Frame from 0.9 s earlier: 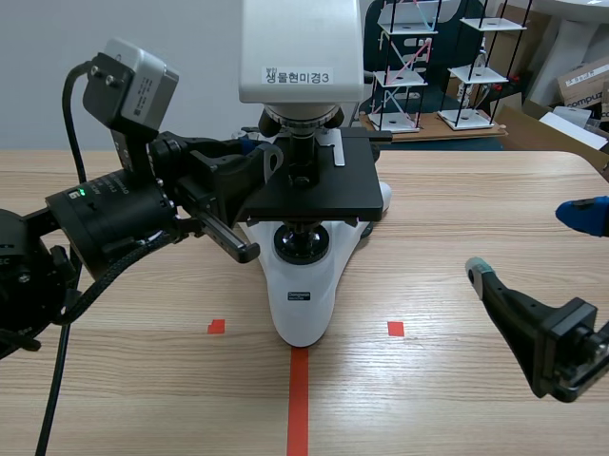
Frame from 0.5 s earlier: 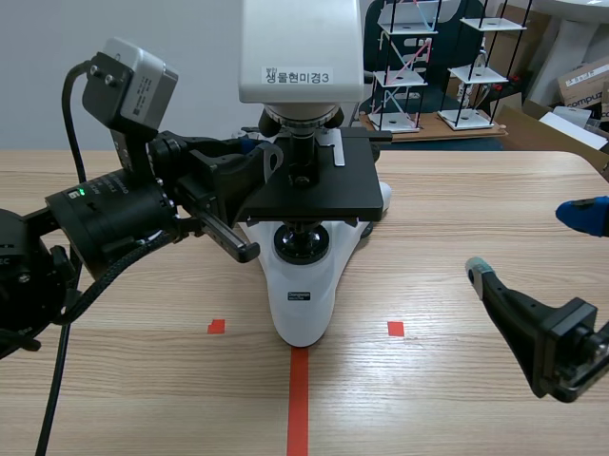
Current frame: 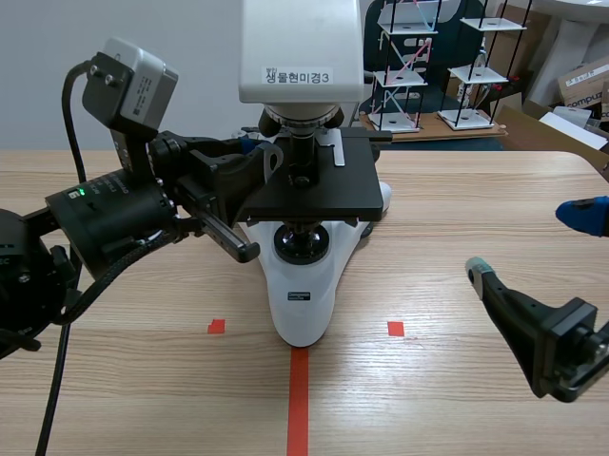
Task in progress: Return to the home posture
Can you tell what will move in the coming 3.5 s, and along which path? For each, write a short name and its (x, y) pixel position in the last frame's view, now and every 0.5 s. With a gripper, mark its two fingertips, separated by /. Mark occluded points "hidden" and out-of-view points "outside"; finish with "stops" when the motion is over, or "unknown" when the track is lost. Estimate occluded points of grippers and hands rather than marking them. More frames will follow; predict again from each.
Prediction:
robot's left gripper: (270, 146)/(270, 146) (217, 181)/(217, 181) (89, 232)/(101, 240) outside/(36, 322) outside/(28, 326) outside/(26, 320) stops

